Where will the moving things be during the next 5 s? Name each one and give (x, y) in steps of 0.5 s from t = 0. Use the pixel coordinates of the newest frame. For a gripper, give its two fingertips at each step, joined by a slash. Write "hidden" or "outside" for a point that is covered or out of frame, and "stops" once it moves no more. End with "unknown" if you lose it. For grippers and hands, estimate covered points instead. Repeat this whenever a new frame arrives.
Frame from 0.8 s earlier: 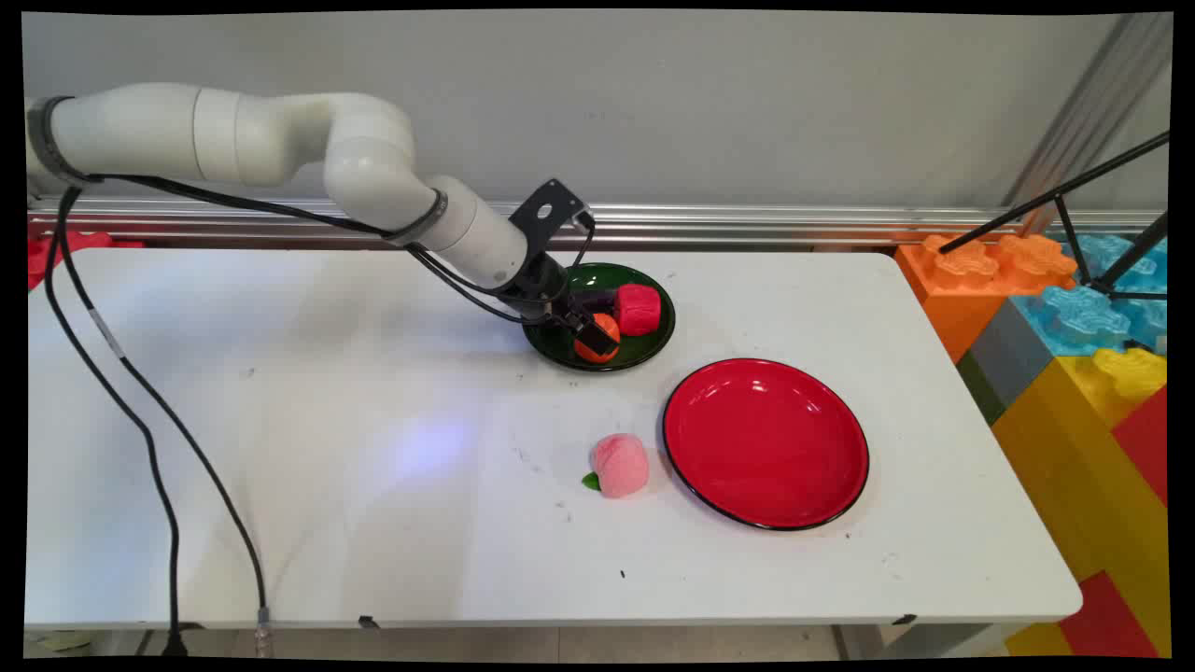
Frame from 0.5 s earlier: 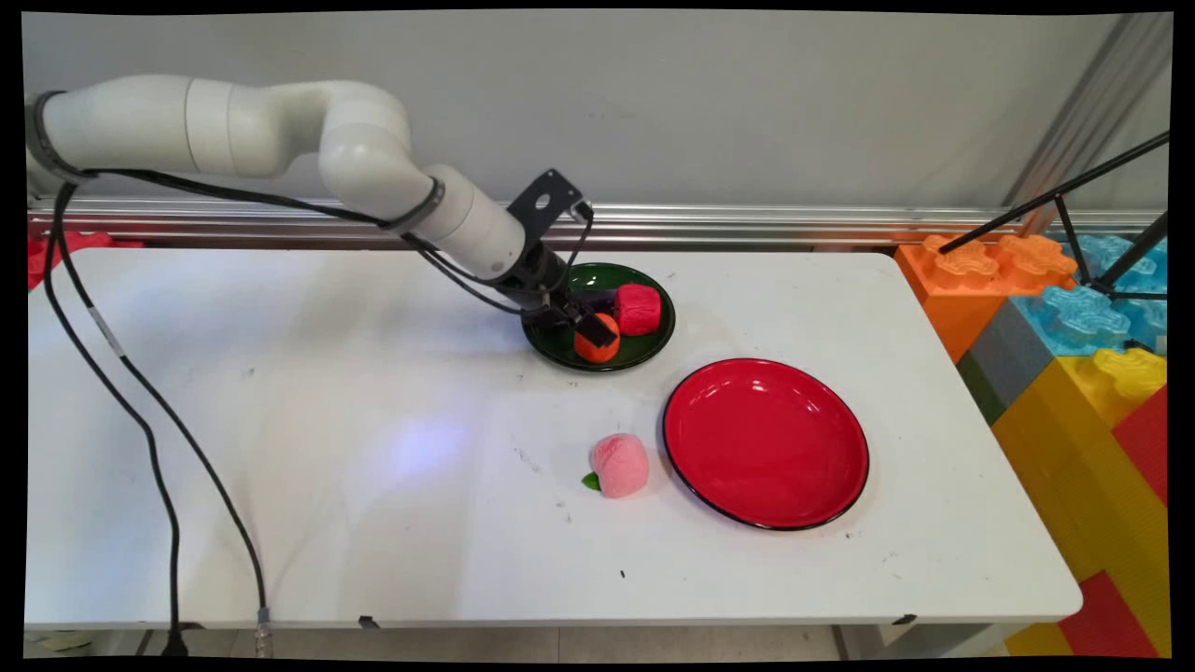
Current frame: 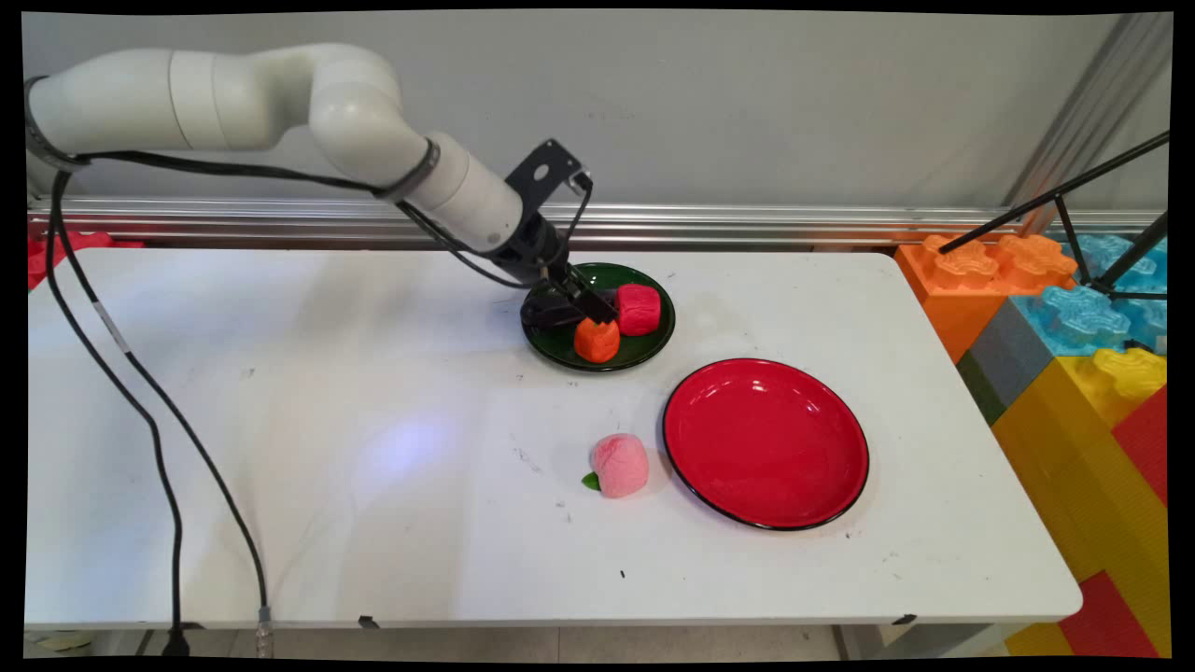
purple eggplant: (575, 306) (575, 306) (575, 306) (575, 306) (575, 306) (575, 305) (575, 305) (577, 300) (586, 275) (598, 248) (608, 267)
black robot gripper: (609, 317)/(607, 291) (590, 291)/(591, 276) (578, 289)/(582, 276) (568, 297)/(574, 282) (563, 314)/(569, 293) (559, 313)/(565, 295) (555, 312)/(561, 296) (556, 308)/(561, 293) (568, 286)/(571, 271) (578, 262)/(581, 247) (580, 281)/(584, 262)

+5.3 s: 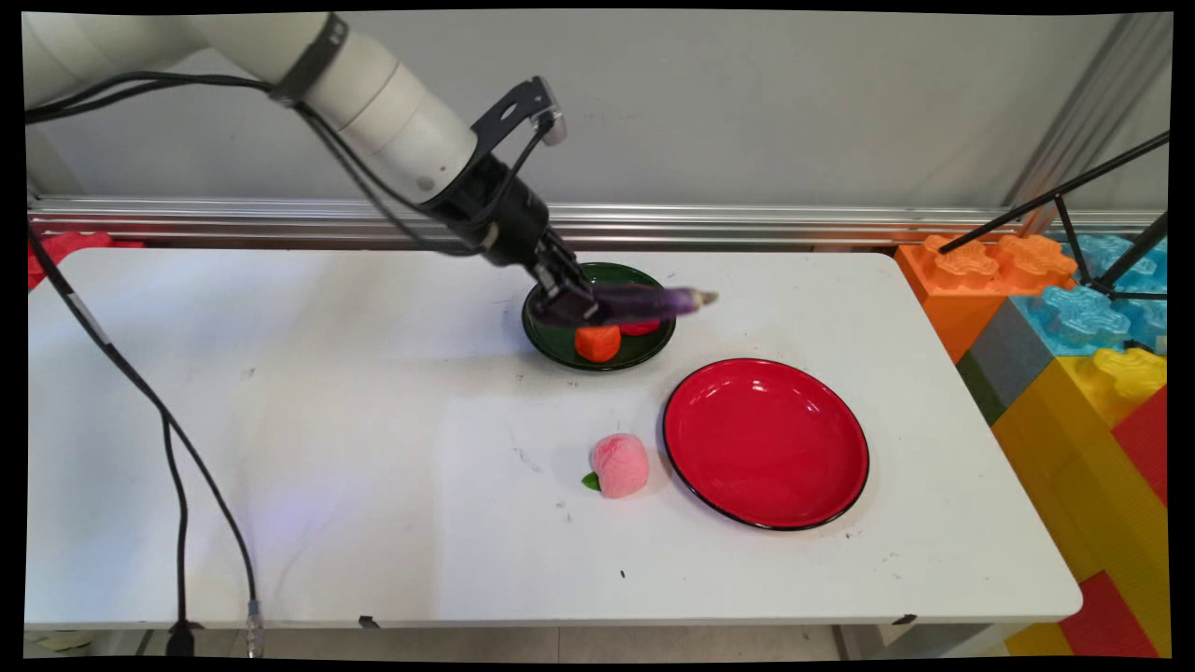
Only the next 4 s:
purple eggplant: (616, 304) (601, 357) (574, 399) (548, 439) (535, 470) (533, 495) (538, 504) stops
black robot gripper: (579, 317)/(584, 295) (551, 366)/(560, 340) (520, 403)/(533, 374) (492, 439)/(507, 409) (482, 469)/(497, 439) (483, 495)/(498, 463) (488, 504)/(503, 472) stops

